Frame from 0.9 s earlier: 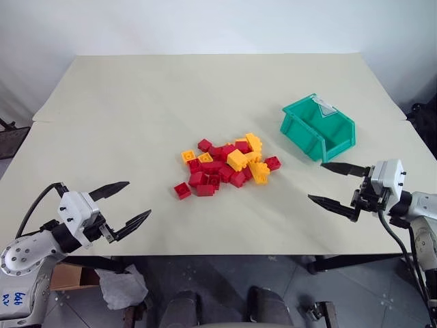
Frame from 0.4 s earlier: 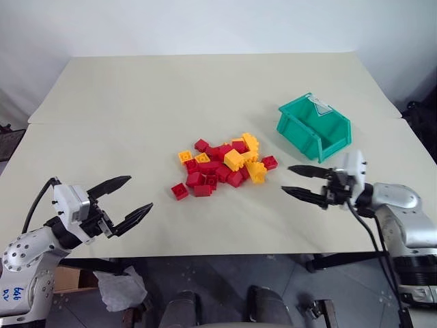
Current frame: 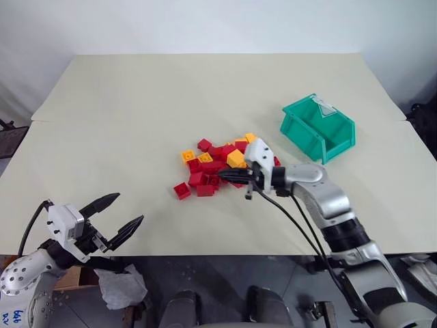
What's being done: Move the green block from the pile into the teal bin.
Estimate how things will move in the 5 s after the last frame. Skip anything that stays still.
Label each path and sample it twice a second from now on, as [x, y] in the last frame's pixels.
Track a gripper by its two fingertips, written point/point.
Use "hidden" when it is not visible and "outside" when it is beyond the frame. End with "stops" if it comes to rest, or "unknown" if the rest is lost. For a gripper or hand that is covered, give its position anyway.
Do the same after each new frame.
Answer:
green block: hidden [223, 160] [222, 171] [221, 182] [217, 186] [216, 186] [214, 186] [214, 187] [213, 182] [264, 138] [322, 106]
red square block: [226, 173] [217, 174] [219, 185] [221, 196] [219, 200] stops
yellow rectangular block: [237, 160] [236, 135] [240, 136] [244, 138] [241, 138] stops
yellow square block: [241, 143] [225, 126] [227, 126] [230, 126] [227, 126] stops
left gripper: [120, 193]/[144, 215] [128, 183]/[153, 206] [134, 184]/[156, 208] [139, 184]/[160, 210] [143, 189]/[162, 217] [145, 194]/[163, 223] [146, 197]/[166, 223] [149, 195]/[168, 224] [151, 193]/[170, 223] [166, 179]/[185, 211] [182, 165]/[199, 197]
right gripper: [218, 172]/[218, 175] [227, 143]/[227, 146] [257, 147]/[253, 157] [287, 151]/[280, 167] [289, 157]/[283, 181] [238, 159]/[236, 187] [221, 167]/[221, 193] [213, 169]/[212, 195] [215, 171]/[213, 190] [268, 132]/[258, 148] [327, 104]/[311, 114]

